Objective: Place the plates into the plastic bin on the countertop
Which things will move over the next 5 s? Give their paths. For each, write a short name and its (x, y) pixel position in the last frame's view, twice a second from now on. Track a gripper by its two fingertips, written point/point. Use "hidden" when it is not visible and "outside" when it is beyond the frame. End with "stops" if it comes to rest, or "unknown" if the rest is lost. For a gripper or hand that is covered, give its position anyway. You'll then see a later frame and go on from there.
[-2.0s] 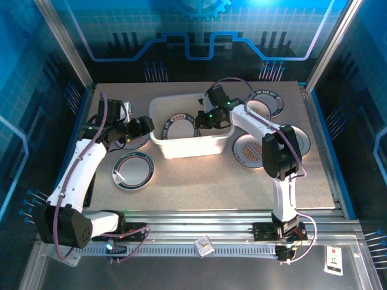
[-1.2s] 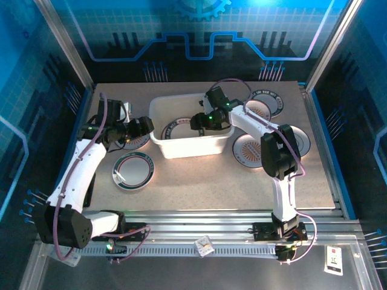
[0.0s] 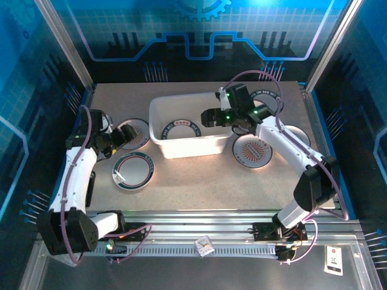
orange sunburst plate: (132, 134) (132, 134) (132, 134) (132, 134) (132, 134) (133, 133) (134, 132) (133, 130) (131, 130) (141, 117) (152, 103)
robot's left gripper: (118, 146)/(134, 135) (108, 150)/(121, 136) (109, 149)/(123, 137) (111, 146)/(123, 135) (115, 146)/(124, 136) (117, 144)/(122, 139) (120, 142)/(122, 140) (120, 137)/(120, 136) (117, 135)/(117, 135) (110, 121)/(111, 121) (117, 103)/(117, 103)
robot's right gripper: (204, 119)/(220, 117) (208, 122)/(224, 122) (206, 123)/(220, 123) (205, 124)/(219, 124) (206, 123)/(220, 124) (207, 123)/(222, 124) (207, 124)/(222, 125) (206, 124)/(221, 125) (209, 125)/(224, 125) (210, 126)/(226, 126) (205, 125)/(220, 125)

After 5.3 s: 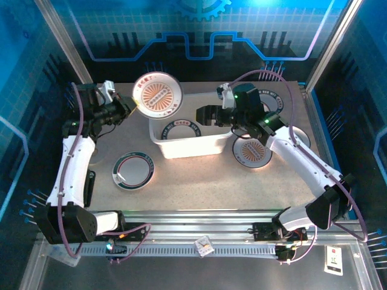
orange sunburst plate: (158, 95) (178, 102) (185, 106) (187, 109) (188, 111) (190, 112) (187, 108) (181, 121) (178, 127) (179, 130) (180, 134)
robot's left gripper: (137, 103)/(137, 103) (157, 108)/(157, 108) (164, 111)/(164, 111) (165, 113)/(165, 113) (159, 116)/(167, 112) (145, 115)/(157, 109) (129, 116)/(140, 108) (128, 122)/(139, 113) (127, 123)/(139, 114) (128, 125)/(139, 116) (128, 127)/(139, 119)
robot's right gripper: (196, 115)/(210, 115) (200, 109)/(211, 111) (204, 111)/(210, 114) (206, 112)/(208, 113) (208, 115)/(209, 115) (213, 115)/(213, 115) (205, 108)/(205, 108) (197, 118)/(197, 118) (193, 125)/(193, 125) (193, 129)/(193, 130) (191, 131)/(195, 132)

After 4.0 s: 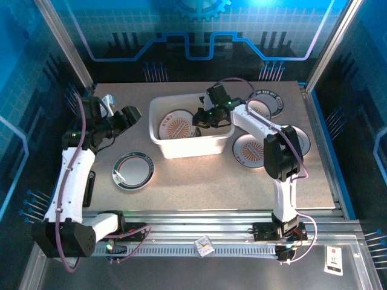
orange sunburst plate: (178, 127) (179, 130) (180, 134) (180, 137) stops
robot's left gripper: (127, 123)/(139, 114) (128, 125)/(139, 116) (128, 127)/(139, 118) (123, 134)/(135, 124) (117, 159)/(131, 145) (114, 177)/(127, 159) (112, 185)/(126, 167) (115, 184)/(128, 168) (116, 184)/(127, 170) (117, 183)/(125, 172) (119, 181)/(126, 172)
robot's right gripper: (193, 125)/(193, 125) (193, 129)/(193, 130) (191, 131)/(195, 132) (189, 127)/(200, 129) (189, 123)/(204, 126) (193, 121)/(209, 123) (192, 125)/(207, 128) (195, 125)/(210, 127) (198, 126)/(212, 128) stops

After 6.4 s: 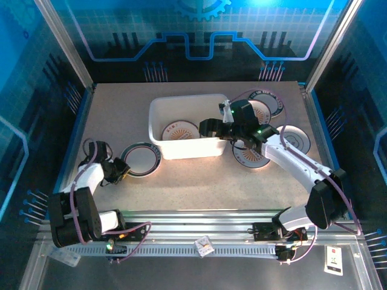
green and red rimmed plate: (140, 159) (137, 155) (132, 140) (122, 115) (132, 94) (166, 98) (172, 102) (179, 107) (184, 110) (186, 113) (186, 115)
robot's left gripper: (126, 172)/(128, 170) (123, 163)/(123, 162) (117, 149)/(117, 148) (105, 125)/(105, 125) (114, 105)/(114, 105) (144, 106)/(145, 106) (155, 109)/(155, 108) (157, 111)/(157, 111) (163, 116)/(163, 116) (165, 118)/(165, 118) (161, 122)/(169, 118)
robot's right gripper: (200, 128)/(214, 130) (201, 129)/(215, 131) (202, 131)/(217, 134) (204, 128)/(219, 131) (203, 118)/(217, 119) (198, 118)/(208, 119) (200, 118)/(208, 120) (208, 116)/(214, 119) (206, 115)/(210, 118) (207, 116)/(208, 117) (207, 118)/(207, 118)

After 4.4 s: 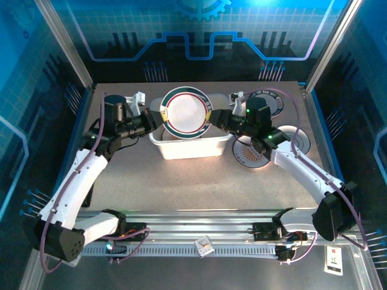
green and red rimmed plate: (186, 112) (186, 115) (187, 114) (183, 108) (182, 114) (182, 123) (182, 130) (183, 134) stops
robot's left gripper: (165, 118)/(165, 118) (162, 122)/(168, 118) (153, 123)/(168, 116) (134, 120)/(150, 109) (125, 124)/(140, 112) (128, 128)/(143, 116) (129, 132)/(144, 119) (130, 133)/(144, 121) stops
robot's right gripper: (207, 116)/(208, 117) (207, 118)/(208, 118) (206, 115)/(207, 116) (203, 109)/(204, 109) (200, 110)/(200, 111) (198, 123)/(199, 123) (197, 128)/(198, 128) (196, 129)/(198, 130) (193, 129)/(202, 131) (192, 116)/(206, 119) (192, 117)/(206, 119)

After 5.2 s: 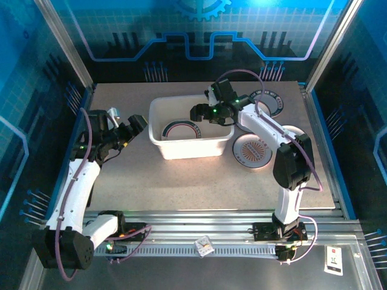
orange sunburst plate: (252, 151) (252, 151) (252, 151) (252, 151) (252, 151) (252, 151) (252, 150) (250, 149) (253, 142) (258, 130) (261, 123)
robot's left gripper: (131, 135)/(145, 123) (134, 137)/(148, 125) (139, 138)/(153, 127) stops
robot's right gripper: (193, 117)/(207, 119) (206, 110)/(221, 111) (258, 126)/(270, 134) (266, 149)/(275, 158) (264, 153)/(272, 161) (262, 154)/(269, 161) (264, 156)/(269, 160) (265, 156)/(267, 157) (267, 154)/(268, 155) (274, 144)/(274, 144) (277, 120)/(277, 120)

